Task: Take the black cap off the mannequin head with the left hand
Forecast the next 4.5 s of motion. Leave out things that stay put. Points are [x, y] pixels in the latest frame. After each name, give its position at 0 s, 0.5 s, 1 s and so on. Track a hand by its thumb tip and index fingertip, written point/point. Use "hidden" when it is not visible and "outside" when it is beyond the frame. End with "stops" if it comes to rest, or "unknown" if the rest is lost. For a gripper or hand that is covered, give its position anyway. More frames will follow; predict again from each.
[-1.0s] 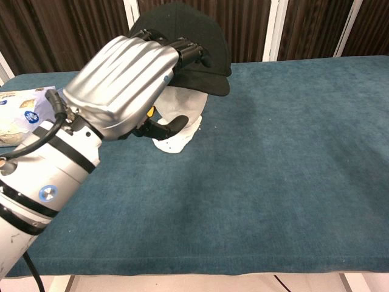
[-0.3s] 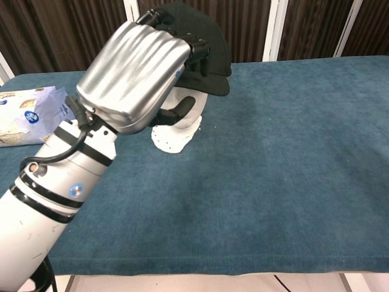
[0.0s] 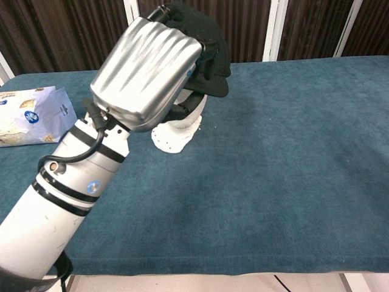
black baseball cap: [181, 49] [185, 44] [188, 21] [176, 4] [125, 4] [44, 40] [57, 119] [67, 162] [64, 181] [62, 186]
left robot hand: [202, 90]/[207, 77] [209, 80]/[207, 72] [211, 53]/[210, 43] [177, 3]/[171, 0] [120, 1]/[112, 0] [9, 82]/[27, 57] [26, 164]/[51, 138] [50, 216]/[93, 176] [22, 249]/[75, 181] [6, 243]/[43, 177]

